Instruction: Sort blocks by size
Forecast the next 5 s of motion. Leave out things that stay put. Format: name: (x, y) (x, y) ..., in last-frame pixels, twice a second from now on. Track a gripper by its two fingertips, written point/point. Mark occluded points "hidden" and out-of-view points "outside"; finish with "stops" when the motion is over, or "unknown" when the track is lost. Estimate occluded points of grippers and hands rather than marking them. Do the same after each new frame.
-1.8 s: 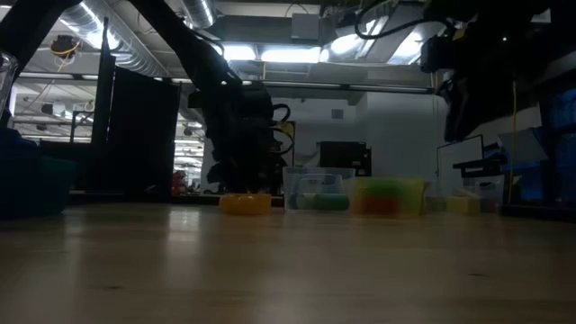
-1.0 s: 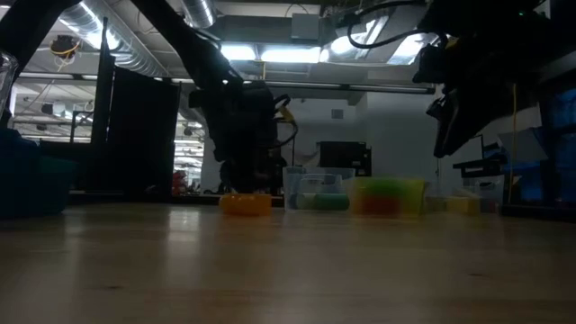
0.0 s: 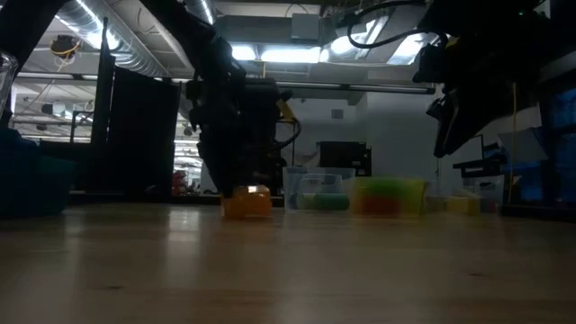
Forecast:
orange block: (246, 202) (241, 178) (155, 113) (53, 94) hidden hidden hidden hidden hidden hidden hidden
robot's left gripper: (232, 207)/(228, 199) (230, 191)/(230, 190) (122, 99)/(122, 99) (23, 80)/(22, 78) outside outside (247, 71)/(246, 66) (279, 96)/(278, 93) (285, 109)/(283, 107) (249, 89)/(247, 86) (175, 76)/(172, 70)
robot's right gripper: (444, 154)/(437, 157) (445, 154)/(437, 157) (449, 156)/(441, 159) (448, 156)/(441, 159) (449, 156)/(441, 159) (467, 156)/(459, 159) (557, 158)/(564, 159) outside outside outside outside

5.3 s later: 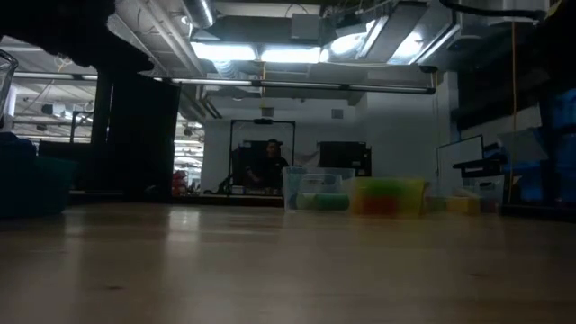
robot's left gripper: (154, 68)/(149, 63) (146, 94)/(142, 89) (152, 100)/(148, 96) stops

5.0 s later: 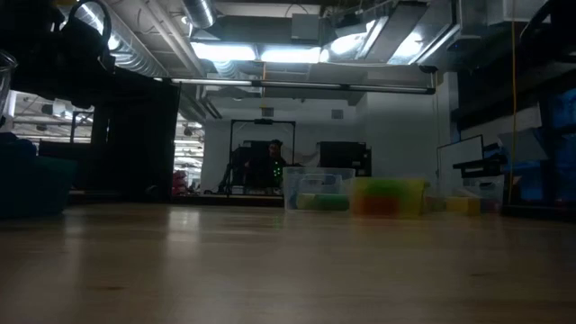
yellow block: hidden hidden hidden hidden (557, 179) (466, 158) (373, 109) (340, 121) hidden hidden hidden
robot's right gripper: outside outside outside outside outside (468, 147)/(485, 156) (377, 106)/(386, 110) (344, 116)/(351, 118) (331, 128)/(344, 132) (378, 171)/(381, 182) (446, 126)/(453, 156)

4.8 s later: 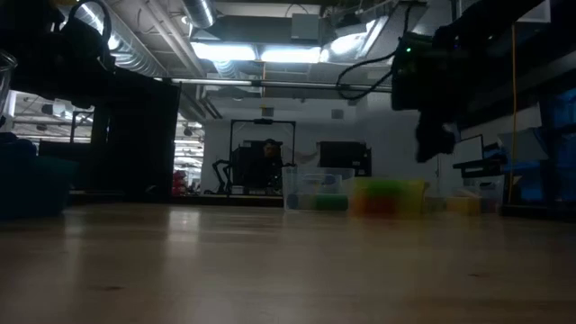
blue block: hidden hidden hidden hidden hidden (572, 230) (495, 224) (464, 221) stops
robot's right gripper: (416, 138)/(415, 163) (563, 160)/(561, 172) outside outside outside outside (400, 185)/(399, 186) (312, 94)/(311, 95) (405, 65)/(403, 68) (539, 49)/(536, 54) (567, 100)/(574, 129)

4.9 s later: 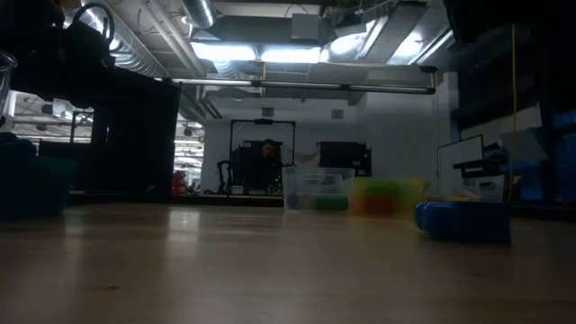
blue block: (464, 221) (464, 221) (464, 221) (464, 221) (464, 221) (454, 220) (436, 219) (428, 221) stops
robot's right gripper: (566, 84)/(566, 110) (555, 135)/(555, 155) outside (522, 215)/(534, 230) (492, 200)/(503, 215) (475, 204)/(487, 219) (445, 184)/(456, 200) (451, 191)/(462, 206) (441, 179)/(451, 198) (439, 174)/(448, 192) (449, 196)/(460, 213)

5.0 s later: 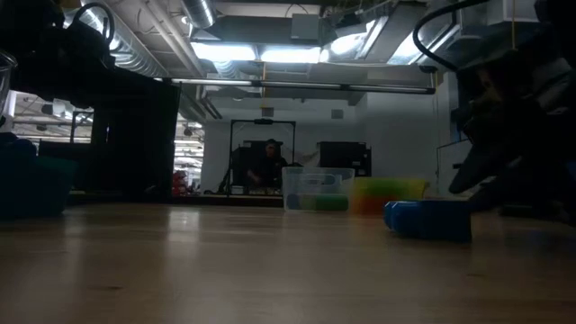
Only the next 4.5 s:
blue block: (428, 221) (421, 221) (412, 220) (388, 219) (373, 217) (360, 216) (347, 214) stops
robot's left gripper: (152, 102)/(148, 96) (152, 102)/(148, 97) (152, 102)/(147, 97) (152, 102)/(147, 97) (152, 102)/(147, 97) (151, 99)/(147, 93) (156, 54)/(148, 45) (219, 44)/(211, 36) (301, 99)/(296, 93) (328, 161)/(324, 162)
robot's right gripper: (449, 195)/(460, 212) (440, 205)/(452, 223) (417, 198)/(428, 217) (393, 213)/(406, 232) (361, 222)/(368, 231) (362, 227)/(362, 227) (367, 186)/(368, 187) (403, 204)/(404, 205) stops

